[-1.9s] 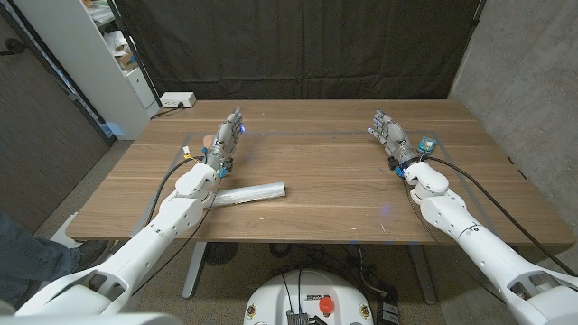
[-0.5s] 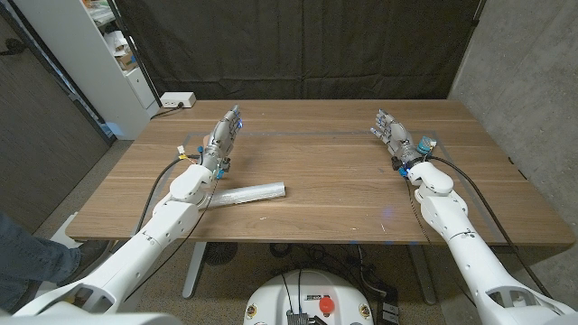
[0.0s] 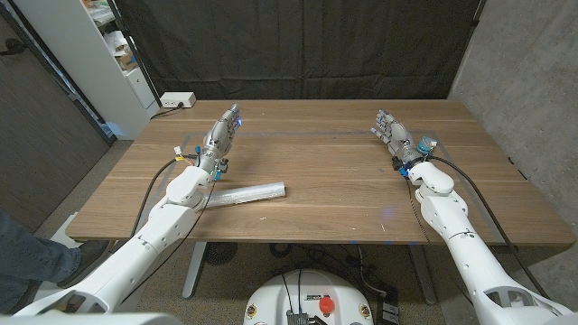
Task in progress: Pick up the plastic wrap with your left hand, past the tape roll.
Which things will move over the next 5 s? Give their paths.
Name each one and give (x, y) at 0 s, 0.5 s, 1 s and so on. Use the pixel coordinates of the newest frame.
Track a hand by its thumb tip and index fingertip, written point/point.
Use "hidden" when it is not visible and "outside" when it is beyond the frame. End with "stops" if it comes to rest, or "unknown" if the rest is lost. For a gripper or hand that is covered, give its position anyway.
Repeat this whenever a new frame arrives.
left robot hand: (238, 111)/(236, 105) (236, 113)/(234, 106) (236, 115)/(234, 108) (234, 117)/(233, 111) (233, 120)/(232, 114) (233, 124)/(232, 118) (232, 128)/(232, 122) (231, 131)/(231, 125) (228, 135)/(227, 125) (228, 140)/(224, 128) (228, 145)/(221, 132)

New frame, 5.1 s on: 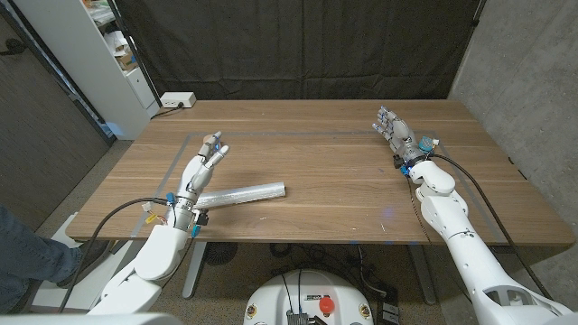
left robot hand: (228, 146)/(220, 133) (231, 152)/(220, 136) (235, 157)/(219, 139) (237, 162)/(219, 141) (239, 168)/(220, 145) (242, 174)/(222, 149) (243, 180)/(224, 153) (244, 185)/(227, 157) (245, 190)/(229, 160) (248, 193)/(232, 164) (250, 196)/(236, 166)

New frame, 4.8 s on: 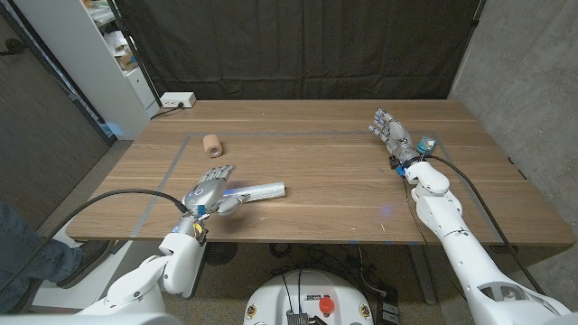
roll of clear plastic wrap: (234, 197) (234, 197) (234, 197) (234, 197) (234, 197) (234, 197) (234, 197) (225, 199) stops
left robot hand: (249, 195)/(236, 166) (252, 197)/(238, 167) (255, 198)/(241, 169) (256, 200)/(243, 172) (257, 203)/(244, 175) (258, 203)/(246, 179) (256, 201)/(247, 180) (246, 199)/(244, 181) stops

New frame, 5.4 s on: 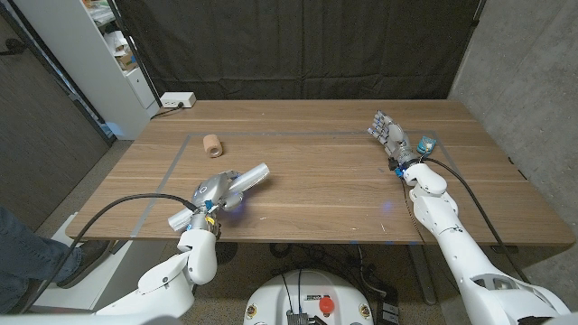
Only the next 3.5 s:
roll of clear plastic wrap: (219, 196) (219, 191) (219, 189) (217, 185) (216, 181) (215, 176) (213, 171) (211, 165)
left robot hand: (242, 193)/(241, 174) (242, 190)/(240, 170) (242, 187)/(240, 166) (242, 184)/(240, 163) (242, 180)/(240, 159) (241, 176)/(239, 154) (239, 171)/(238, 149) (238, 166)/(237, 144)

